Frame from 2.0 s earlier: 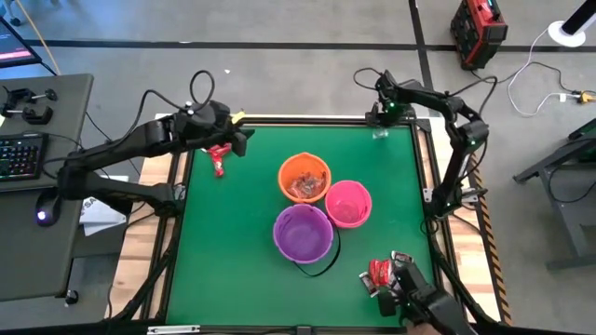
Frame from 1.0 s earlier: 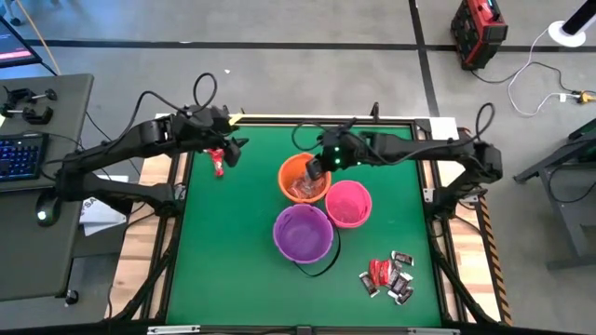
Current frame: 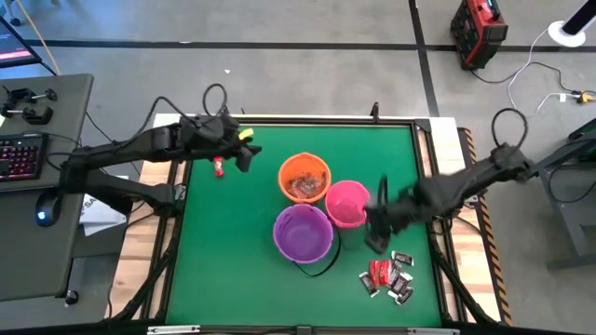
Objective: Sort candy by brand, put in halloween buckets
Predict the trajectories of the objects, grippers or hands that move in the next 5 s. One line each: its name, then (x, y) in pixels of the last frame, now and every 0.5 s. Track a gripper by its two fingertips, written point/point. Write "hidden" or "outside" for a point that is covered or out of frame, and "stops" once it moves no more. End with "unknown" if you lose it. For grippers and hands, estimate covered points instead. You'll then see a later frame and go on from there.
red candy bar: (375, 272) (375, 272) (370, 261) (357, 233) (345, 214) stops
red candy bar: (218, 166) (218, 166) hidden (218, 166) (218, 166) (218, 166) (218, 166) (218, 166) (218, 166) (230, 140) (275, 169)
robot's left gripper: (252, 140)/(261, 148) (276, 163)/(285, 170) (280, 170)/(288, 178) (260, 139)/(266, 149) (255, 148)/(261, 160) (227, 139)/(239, 147) (221, 148)/(234, 152) (213, 166)/(225, 165) (215, 171)/(223, 170) (237, 152)/(238, 152) (274, 173)/(274, 173)
robot's right gripper: (370, 241)/(377, 231) (373, 268)/(381, 263) (372, 272)/(378, 269) (361, 249)/(362, 249) (353, 201)/(354, 201) (343, 201)/(353, 197) (341, 201)/(352, 197) (341, 200)/(352, 196) (341, 200)/(352, 195) (338, 198)/(349, 193) (345, 178)/(355, 173)

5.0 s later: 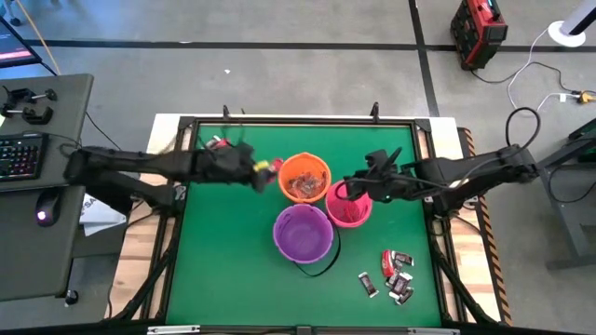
red candy bar: (387, 263) (387, 263) (387, 263) (387, 263) (388, 263) (388, 263) (388, 263) (358, 224) (342, 208) stops
red candy bar: (275, 169) (314, 185) (345, 200) (346, 206) stops
robot's left gripper: (274, 173)/(274, 173) (329, 209)/(330, 210) (346, 205)/(348, 210) (312, 175)/(318, 187) (260, 150)/(267, 157) (256, 156)/(263, 159) (256, 156)/(263, 159) (255, 155)/(262, 158) (256, 157)/(263, 161) (219, 145)/(230, 148) (223, 142)/(232, 148)
robot's right gripper: (345, 178)/(355, 173) (342, 174)/(352, 169) (339, 170)/(349, 166) (356, 162)/(365, 158) (381, 241)/(392, 238) (380, 258)/(392, 257) (382, 255)/(386, 254) (363, 214)/(366, 214) (346, 190)/(353, 188) (341, 189)/(354, 185) (337, 185)/(350, 182)

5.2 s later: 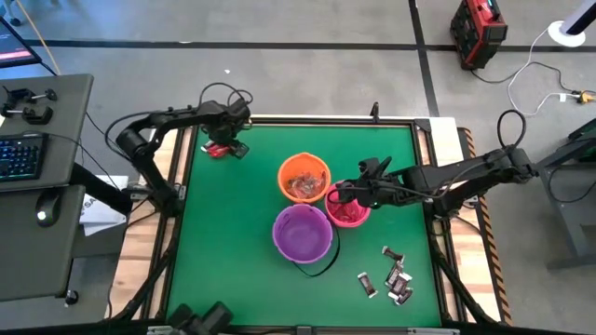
red candy bar: (222, 150) (236, 154) (251, 158) (279, 172) (327, 202) (337, 205) (342, 207) stops
robot's left gripper: (222, 144)/(231, 151) (231, 151)/(232, 152) (241, 148)/(241, 148) (282, 168)/(282, 168) (328, 197)/(328, 197) (338, 194)/(338, 196) (336, 190)/(338, 199) (297, 144)/(302, 153) (276, 141)/(283, 149) (262, 125)/(271, 131) (223, 138)/(234, 141)
robot's right gripper: (337, 185)/(350, 182) (337, 184)/(350, 181) (339, 187)/(352, 183) (353, 169)/(365, 165) (355, 165)/(367, 161) (354, 164)/(366, 161) (354, 162)/(367, 159) (354, 164)/(366, 161) (354, 164)/(366, 161) (352, 167)/(364, 163) (345, 171)/(358, 168)

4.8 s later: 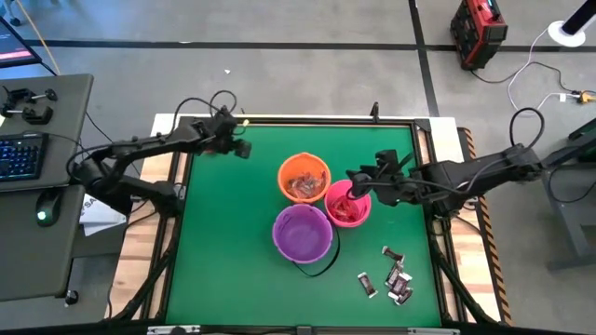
red candy bar: hidden (218, 145) (218, 145) (220, 145) (270, 176) (313, 196) (328, 199) (339, 203) (346, 206) stops
robot's left gripper: (235, 144)/(245, 147) (216, 135)/(227, 141) (221, 140)/(230, 146) (228, 141)/(229, 142) (267, 154)/(267, 154) (317, 191)/(317, 191) (347, 192)/(347, 193) (340, 187)/(342, 197) (285, 142)/(289, 151) (268, 146)/(272, 153) (268, 147)/(271, 153)
robot's right gripper: (347, 171)/(360, 168) (342, 172)/(355, 170) (341, 173)/(353, 171) (340, 175)/(353, 173) (340, 174)/(352, 171) (334, 162)/(344, 161) (334, 157)/(342, 154) (340, 159)/(348, 154) (371, 247)/(382, 238) (386, 253)/(399, 249) (389, 255)/(392, 254)

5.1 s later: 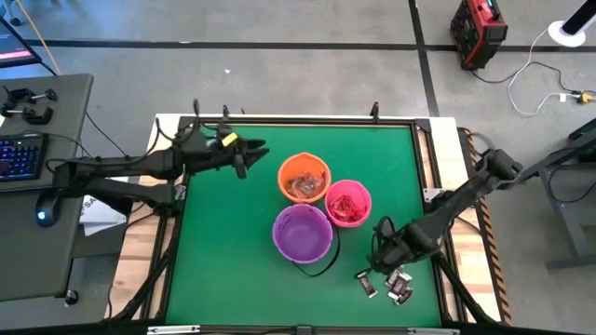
brown chocolate bar: hidden hidden hidden hidden (308, 234) (294, 240) stops
brown chocolate bar: hidden hidden hidden hidden hidden hidden (210, 143) (210, 143) (209, 144) (219, 148) (244, 159)
robot's left gripper: (266, 143)/(269, 150) (259, 137)/(263, 144) (259, 140)/(263, 146) (259, 140)/(263, 146) (257, 140)/(262, 146) (255, 140)/(260, 145) (222, 132)/(229, 136) (211, 138)/(217, 143) (208, 138)/(214, 143) (218, 145)/(218, 145) (247, 143)/(247, 143)
robot's right gripper: (387, 252)/(388, 252) (380, 255)/(383, 252) (383, 256)/(393, 249) (382, 253)/(382, 253) (320, 235)/(320, 234) (309, 240)/(312, 227) (305, 214)/(312, 200) (306, 214)/(314, 203) (306, 214)/(315, 203) (309, 215)/(318, 204) (338, 210)/(347, 197)

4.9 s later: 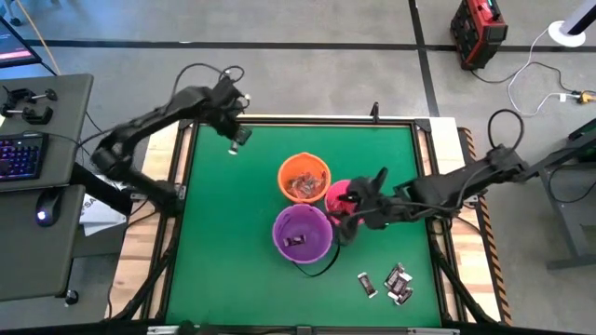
brown chocolate bar: (236, 144) (277, 218) (288, 227) (300, 236) (304, 240) stops
brown chocolate bar: (369, 284) (369, 284) (369, 284) (369, 284) (369, 284) hidden (332, 248) (311, 233) (317, 237) stops
robot's left gripper: (238, 137)/(238, 137) (281, 202)/(281, 202) (312, 226)/(312, 230) (291, 217)/(293, 230) (268, 169)/(273, 181) (266, 162)/(272, 173) (246, 131)/(253, 141) (251, 137)/(257, 146) stops
robot's right gripper: (328, 213)/(337, 200) (353, 211)/(363, 198) (356, 218)/(365, 205) (369, 248)/(379, 236) (363, 293)/(375, 287) (371, 283)/(375, 281) (346, 250)/(346, 250) (311, 236)/(313, 232) (351, 249)/(357, 235) (393, 274)/(406, 272) (397, 271)/(409, 269)

